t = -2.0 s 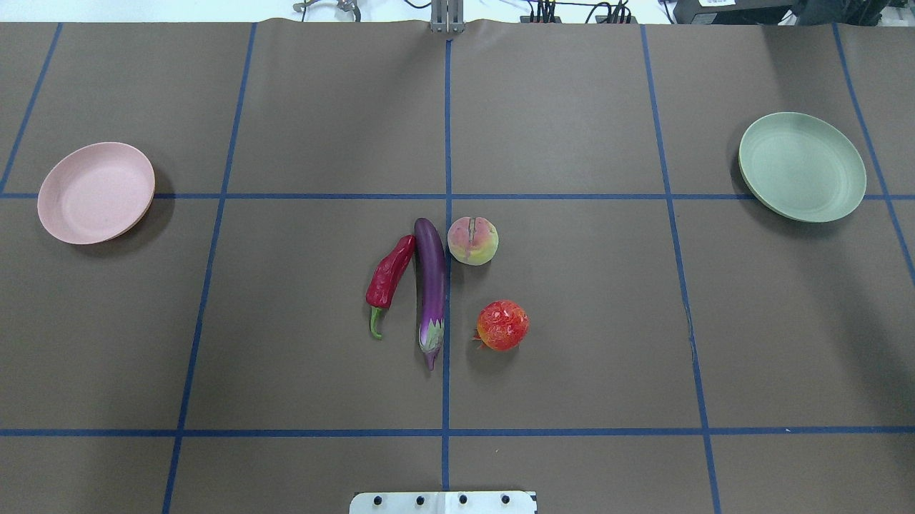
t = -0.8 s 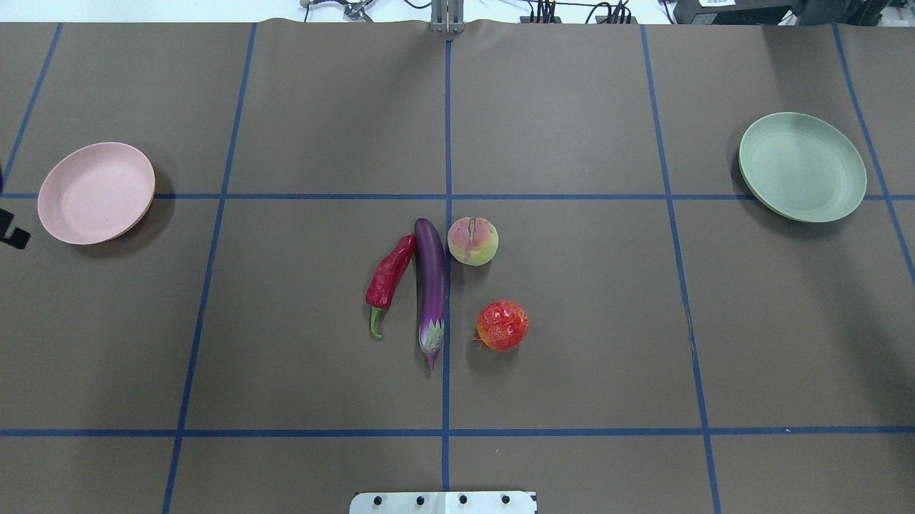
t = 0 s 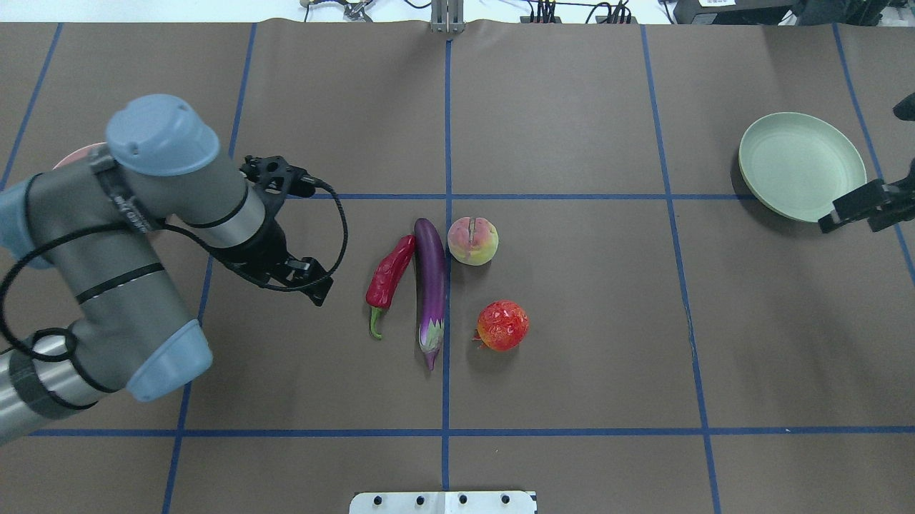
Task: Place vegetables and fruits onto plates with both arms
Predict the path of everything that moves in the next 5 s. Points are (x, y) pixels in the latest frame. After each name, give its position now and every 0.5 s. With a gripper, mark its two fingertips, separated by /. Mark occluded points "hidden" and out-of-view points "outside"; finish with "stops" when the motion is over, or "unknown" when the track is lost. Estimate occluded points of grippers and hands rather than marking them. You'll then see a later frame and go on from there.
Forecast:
red chili pepper: (389, 281) (389, 281) (389, 281) (389, 281) (367, 274) (293, 251) (162, 221) (121, 215) (104, 213) (102, 214) (91, 218)
robot's left gripper: (262, 282)/(312, 299) (328, 284)/(375, 302) (350, 290)/(393, 308) (364, 285)/(402, 302) (369, 280)/(393, 290) (281, 253)/(300, 257) (134, 225)/(155, 227) (93, 221)/(114, 223) (90, 220)/(111, 222) (90, 220)/(112, 222) (79, 226)/(100, 228)
robot's right gripper: (829, 227)/(875, 225) (731, 250)/(780, 256) (688, 266)/(738, 274) (683, 271)/(733, 278) (679, 275)/(729, 283) (620, 284)/(672, 296) (531, 317)/(583, 333) (494, 332)/(546, 348) (481, 316)/(532, 332) (479, 318)/(530, 334) (482, 318)/(524, 331)

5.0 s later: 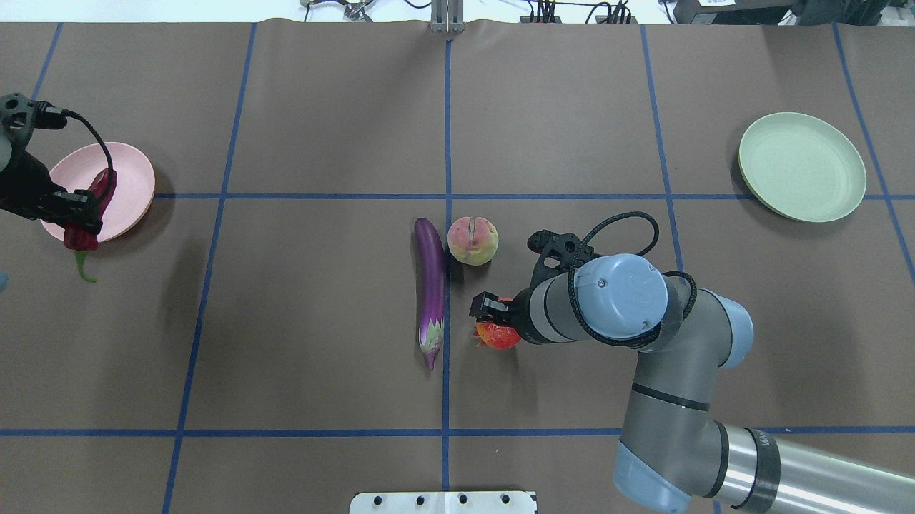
red chili pepper: (90, 218) (84, 196) (100, 193) stops
purple eggplant: (430, 291) (430, 291) (430, 291) (430, 291) (430, 291) (430, 291) (430, 291) (434, 287) (390, 244) (268, 203) (162, 198)
red pomegranate: (500, 324) (529, 266) (604, 218) (698, 174) (749, 168) (799, 163) (829, 170) (820, 190) (816, 197) hidden hidden
robot's left gripper: (77, 226)/(98, 228) (73, 205)/(94, 206) (82, 175)/(123, 175) (139, 166)/(193, 160) (281, 215)/(335, 207) (392, 264)/(447, 262) (414, 284)/(466, 284) (420, 293)/(453, 293) (399, 249)/(420, 248) (259, 205)/(281, 204) (153, 205)/(174, 205)
robot's right gripper: (482, 316)/(524, 329) (509, 255)/(552, 274) (579, 207)/(621, 225) (678, 167)/(720, 178) (788, 145)/(830, 149) (833, 153)/(878, 157) (830, 152)/(881, 157) (822, 146)/(872, 151) (759, 147)/(806, 158) (641, 188)/(690, 204) (578, 219)/(628, 237)

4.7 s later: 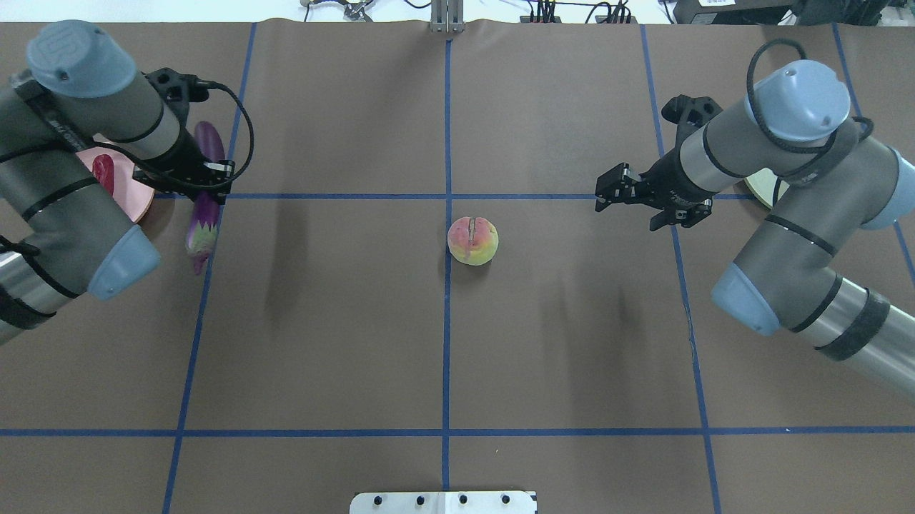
red chili pepper: (100, 193) (100, 193) (89, 198) (78, 203) stops
purple eggplant: (206, 194) (132, 201) (126, 199) (120, 197) stops
pink-green peach: (472, 240) (472, 240) (472, 240) (472, 240) (472, 240) (472, 240) (472, 240) (475, 235) (484, 218) (519, 187) (674, 133)
robot's left gripper: (208, 200)/(230, 200) (128, 206)/(149, 206) (87, 198)/(113, 198) (71, 188)/(130, 189) (81, 182)/(142, 179) (90, 184)/(152, 180) (89, 186)/(151, 181) (90, 185)/(152, 181) (88, 188)/(151, 184) stops
robot's right gripper: (603, 206)/(653, 223) (575, 220)/(624, 238) (563, 230)/(612, 248) (509, 241)/(558, 262) (473, 238)/(521, 259) (466, 224)/(512, 249) (456, 220)/(499, 249) (453, 230)/(495, 258) (453, 229)/(491, 255) (502, 175)/(539, 203) (655, 123)/(696, 141)

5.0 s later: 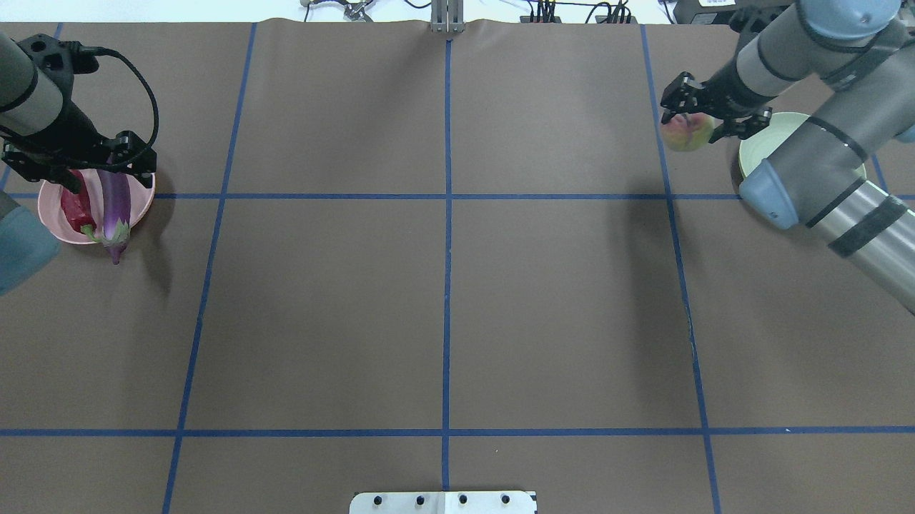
pink-green peach: (686, 128) (756, 144) (808, 155) stops
robot's left gripper: (82, 188)/(148, 184) (81, 188)/(148, 183) (79, 192)/(146, 187) (34, 203)/(103, 205) outside outside outside outside outside outside outside
robot's right gripper: (666, 121)/(708, 139) (773, 128)/(816, 141) (789, 146)/(840, 160) (818, 111)/(868, 127) outside outside outside outside outside outside outside

